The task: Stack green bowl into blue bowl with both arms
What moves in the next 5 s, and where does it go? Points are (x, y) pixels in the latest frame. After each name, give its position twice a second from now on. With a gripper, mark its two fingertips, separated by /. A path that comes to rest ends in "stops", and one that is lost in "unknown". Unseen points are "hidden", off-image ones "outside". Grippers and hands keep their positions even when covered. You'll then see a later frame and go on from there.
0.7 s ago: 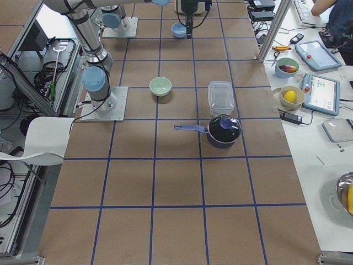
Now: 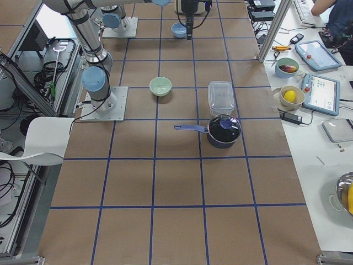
blue bowl: (180, 30) (180, 30) (180, 30) (180, 30) (181, 30) (182, 40) (183, 50) (181, 53) stops
left gripper: outside outside (182, 31)/(181, 28) (182, 33)/(181, 31) (182, 36)/(181, 33) (184, 45)/(184, 43) (186, 55)/(186, 53) (184, 59)/(184, 56) outside outside outside
right gripper: (189, 39)/(189, 37) (189, 40)/(189, 37) (189, 40)/(189, 37) (189, 39)/(189, 37) (189, 39)/(189, 37) (189, 39)/(189, 37) (189, 39)/(189, 37) (189, 41)/(189, 38) (180, 60)/(180, 58) (171, 80)/(172, 77) (163, 99)/(164, 96)

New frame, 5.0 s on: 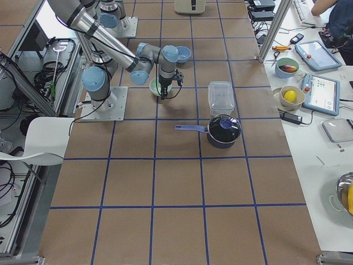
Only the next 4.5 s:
green bowl: (161, 86) (170, 79) (178, 70) (185, 55) (185, 52) (181, 54) stops
right gripper: (163, 99)/(164, 96) (170, 90)/(171, 88) (177, 79)/(178, 77) (183, 62)/(184, 60) (185, 58)/(186, 55) (185, 59)/(187, 56) (190, 44)/(191, 42) (185, 44)/(187, 41) (182, 44)/(184, 42) (187, 43)/(188, 40)

